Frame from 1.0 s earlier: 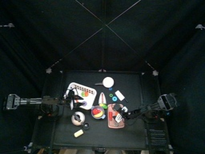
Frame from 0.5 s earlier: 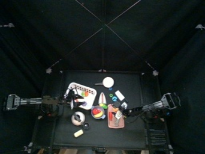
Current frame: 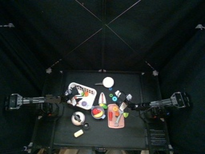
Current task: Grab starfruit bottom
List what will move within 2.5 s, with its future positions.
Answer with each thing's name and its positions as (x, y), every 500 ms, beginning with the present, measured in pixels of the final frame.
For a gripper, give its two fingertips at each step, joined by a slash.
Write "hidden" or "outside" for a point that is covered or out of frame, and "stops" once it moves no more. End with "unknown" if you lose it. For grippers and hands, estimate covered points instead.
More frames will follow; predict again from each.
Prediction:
left gripper: (80, 94)/(82, 98) (82, 95)/(80, 100) (84, 95)/(80, 101) (86, 95)/(81, 101) stops

